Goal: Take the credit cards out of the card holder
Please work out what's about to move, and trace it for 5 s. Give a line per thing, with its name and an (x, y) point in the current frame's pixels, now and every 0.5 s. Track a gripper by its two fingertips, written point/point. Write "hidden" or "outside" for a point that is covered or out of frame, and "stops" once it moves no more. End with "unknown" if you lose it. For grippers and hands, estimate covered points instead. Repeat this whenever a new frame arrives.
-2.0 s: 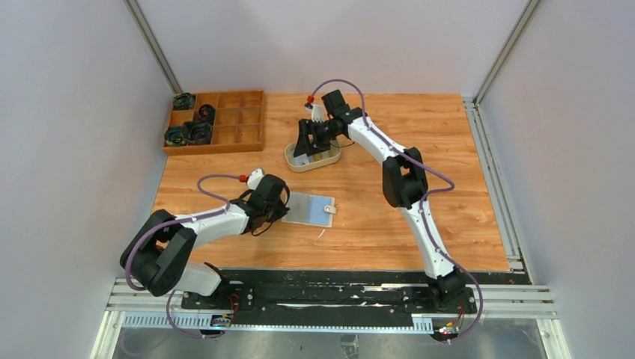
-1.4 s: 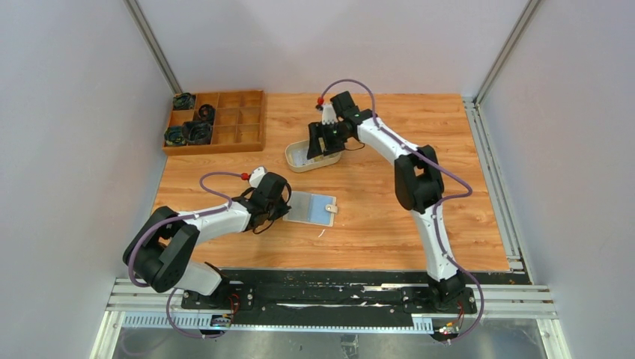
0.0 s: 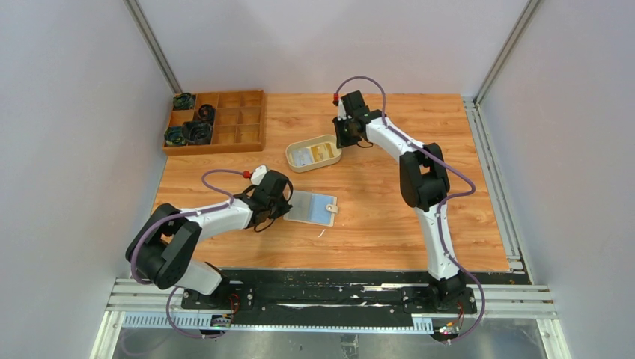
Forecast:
beige oval tray: (314, 154) (321, 161) (331, 167) (335, 170) stops
card holder with blue sleeves: (311, 209) (313, 208) (319, 208) (325, 213) (327, 216) stops
robot's left gripper: (286, 208)/(287, 207) (287, 206)/(288, 206) (292, 206)/(292, 206) (301, 212)/(301, 212) (304, 217)/(304, 217) stops
robot's right gripper: (339, 146)/(341, 146) (350, 156)/(351, 156) (361, 169)/(363, 169) (360, 162)/(374, 163) (322, 182)/(345, 176) (302, 197)/(325, 189) (305, 211)/(328, 203) (307, 215)/(329, 206) (311, 216)/(333, 205) (307, 208)/(330, 195) (308, 210)/(332, 201)

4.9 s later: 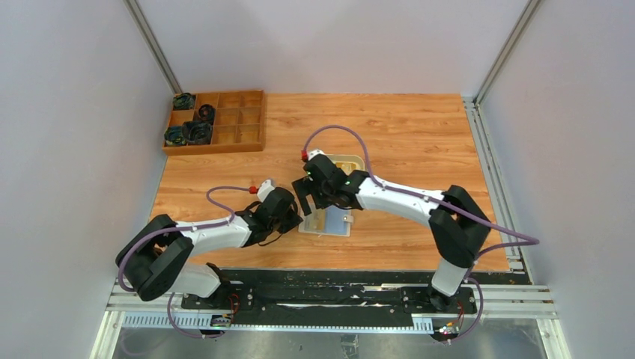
card holder with blue sleeves: (325, 219) (321, 219) (320, 219) (317, 218) (316, 218) (313, 217) (310, 215) (305, 212) (308, 217) (307, 222) (310, 226)
yellow credit card: (316, 218) (311, 218) (308, 218) (306, 218) (304, 218) (301, 217) (299, 215) (294, 214) (298, 216) (297, 219) (300, 221)
robot's left gripper: (301, 218)/(301, 218) (297, 219)/(297, 219) (296, 219)/(296, 219) (292, 219)/(293, 219) (291, 219)/(291, 218) stops
robot's right gripper: (305, 206)/(329, 195) (310, 213)/(327, 213) (304, 213)/(318, 217) (302, 210)/(314, 218) (301, 208)/(311, 216) (299, 210)/(308, 216) (294, 210)/(304, 216) (290, 205)/(297, 210) (291, 211)/(301, 215) (291, 217)/(301, 220) (296, 219)/(304, 223)

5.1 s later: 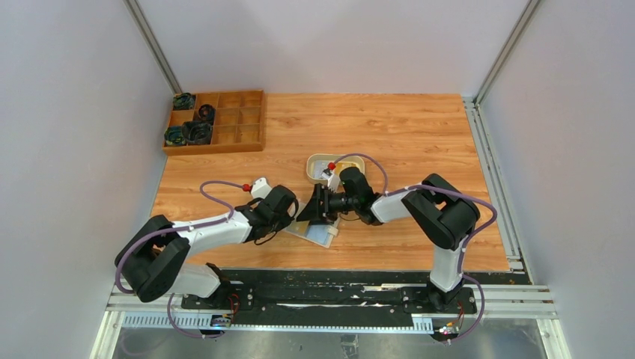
yellow credit card: (301, 221) (303, 221) (304, 220) (304, 219) (304, 219) (304, 219) (304, 217) (304, 217) (306, 218) (312, 218) (318, 218)
robot's right gripper: (297, 219)/(305, 222) (302, 223)/(311, 226) (305, 222)/(313, 225) (303, 218)/(311, 221) (303, 219)/(311, 223) (303, 219)/(311, 223) (301, 213)/(308, 217) (296, 216)/(304, 220) (298, 215)/(306, 220) (307, 220)/(314, 224) (314, 224)/(314, 224)

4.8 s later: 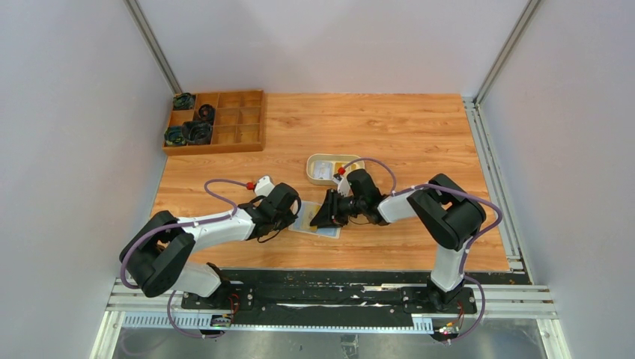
card holder with blue sleeves: (316, 219) (316, 219) (316, 218) (314, 213) (313, 208) stops
yellow credit card: (316, 218) (320, 218) (332, 198) (348, 165) (350, 168) (349, 169) stops
robot's left gripper: (292, 217)/(292, 217) (292, 217)/(292, 217) (292, 217)/(292, 216) (292, 203)/(292, 202) (290, 200)/(290, 200) (289, 201)/(289, 201) (289, 201)/(289, 201) (296, 197)/(296, 196) (298, 195)/(299, 195) (297, 198)/(297, 197) (295, 202)/(295, 202)
robot's right gripper: (311, 223)/(315, 225) (315, 224)/(315, 224) (333, 220)/(333, 220) (353, 163)/(353, 163) (353, 175)/(353, 175) (353, 174)/(354, 175) (352, 167)/(360, 169) (317, 181)/(330, 179) (304, 190)/(318, 189) (303, 198)/(319, 197) (301, 202)/(317, 201)

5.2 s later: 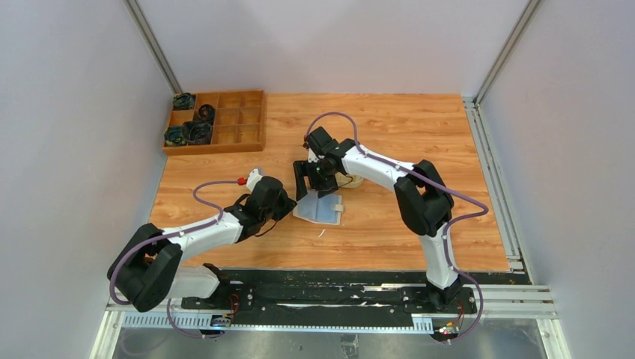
robot's right gripper: (298, 199)/(318, 197) (297, 201)/(320, 197) (298, 202)/(321, 199) (298, 204)/(321, 197) (307, 206)/(330, 195) (306, 206)/(329, 194) (304, 199)/(327, 196) (297, 200)/(314, 203) (296, 203)/(312, 208) stops

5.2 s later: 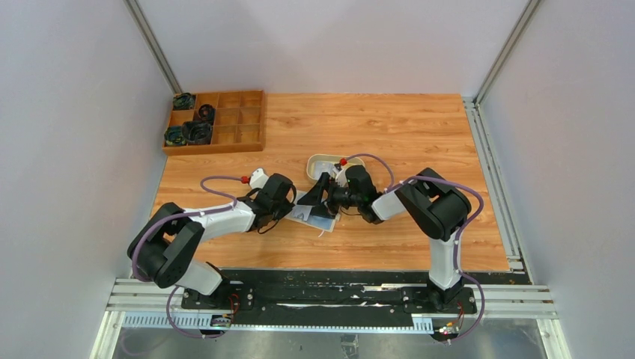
silver-white credit card: (302, 208) (303, 206) (302, 202) (304, 203) (311, 205) (315, 206) (322, 202) (322, 184) (320, 168) (324, 166) (325, 166)
robot's right gripper: (298, 203)/(308, 212) (300, 201)/(308, 208) (293, 197)/(302, 204) (296, 195)/(304, 201) (307, 204)/(311, 207) (314, 210)/(314, 210) (324, 211)/(324, 211) (326, 180)/(326, 180) (320, 177)/(320, 177) (327, 168)/(327, 168) (325, 170)/(325, 170)

